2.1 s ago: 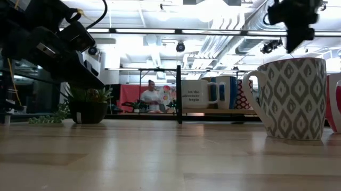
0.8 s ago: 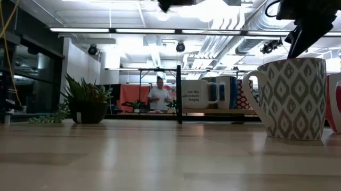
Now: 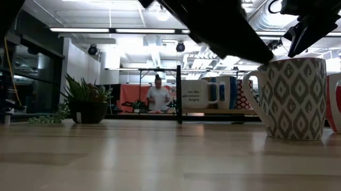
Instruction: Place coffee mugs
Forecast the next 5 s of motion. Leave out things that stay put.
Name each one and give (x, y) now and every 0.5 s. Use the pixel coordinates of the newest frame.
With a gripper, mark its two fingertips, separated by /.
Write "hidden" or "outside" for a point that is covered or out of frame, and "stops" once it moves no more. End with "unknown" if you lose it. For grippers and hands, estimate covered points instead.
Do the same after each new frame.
gray diamond-patterned mug: (289, 99) (289, 99) (290, 99) (290, 99) (288, 100) (286, 101) (283, 102) (281, 103) stops
robot's left gripper: (271, 47)/(271, 47) (280, 77)/(280, 77) (288, 70)/(288, 70) (306, 54)/(306, 54) (325, 72)/(325, 72) (302, 81)/(302, 81) (290, 84)/(290, 84) (277, 86)/(277, 86) (303, 70)/(303, 70) (308, 72)/(308, 72) (301, 79)/(301, 79)

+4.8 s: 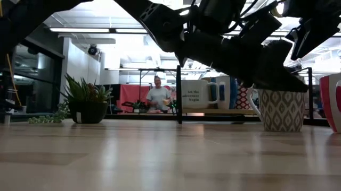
robot's left gripper: (308, 78)/(308, 78) (291, 82)/(291, 82) (285, 83)/(285, 83) (266, 47)/(266, 47) outside outside outside outside outside outside outside
robot's right gripper: (298, 58)/(294, 59) (298, 58)/(294, 59) (298, 58)/(294, 59) (295, 56)/(291, 58) (289, 54)/(285, 56) (285, 52)/(282, 53) (282, 48)/(278, 50) stops

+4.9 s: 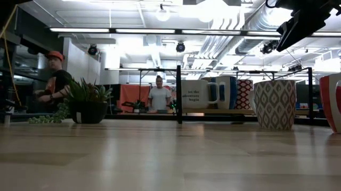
robot's left gripper: outside outside outside outside (283, 31)/(283, 31) (116, 5)/(116, 5) (105, 30)/(105, 30) (139, 71)/(139, 71) (150, 70)/(150, 70) (151, 68)/(151, 68) (151, 67)/(151, 67)
robot's right gripper: (283, 49)/(279, 51) (284, 49)/(280, 51) (286, 51)/(282, 53) (287, 50)/(283, 52) (289, 51)/(285, 53) (297, 44)/(294, 47) (305, 38)/(301, 42) (263, 40)/(262, 41) (270, 74)/(267, 74) (271, 73)/(268, 75) (276, 89)/(272, 90)

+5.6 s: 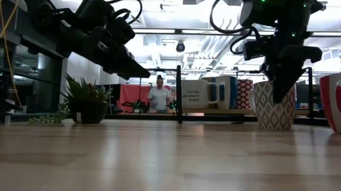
gray diamond-patterned mug: (274, 105) (273, 105) (267, 102) (270, 79) (276, 51) (267, 65) (265, 84) (264, 93) stops
robot's right gripper: (275, 103)/(272, 103) (269, 102)/(268, 102) (265, 101)/(265, 101) (261, 63)/(261, 63) (268, 49)/(268, 49) (261, 64)/(261, 64) (258, 82)/(258, 82) (259, 92)/(259, 92) stops

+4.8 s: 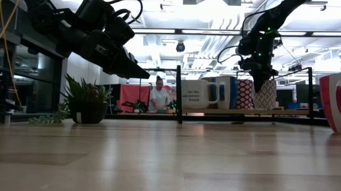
robot's right gripper: (258, 92)/(258, 92) (258, 92)/(258, 92) (258, 92)/(259, 92) (261, 92)/(262, 92) (260, 92)/(262, 92) (254, 78)/(256, 78) (256, 74)/(257, 75) (246, 77)/(247, 78) (243, 87)/(244, 87) stops

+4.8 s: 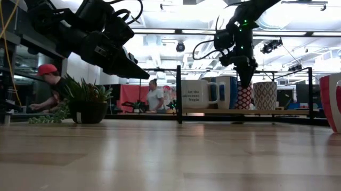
robot's left gripper: (150, 69)/(150, 69) (150, 69)/(150, 69) (149, 71)/(149, 71) (153, 63)/(153, 63) (172, 18)/(172, 18) outside outside outside outside outside outside
robot's right gripper: (245, 88)/(246, 88) (248, 88)/(249, 88) (265, 66)/(265, 67) (278, 31)/(277, 33) (336, 61)/(331, 64) (330, 59)/(324, 61) (329, 59)/(322, 61) (333, 59)/(326, 61) stops

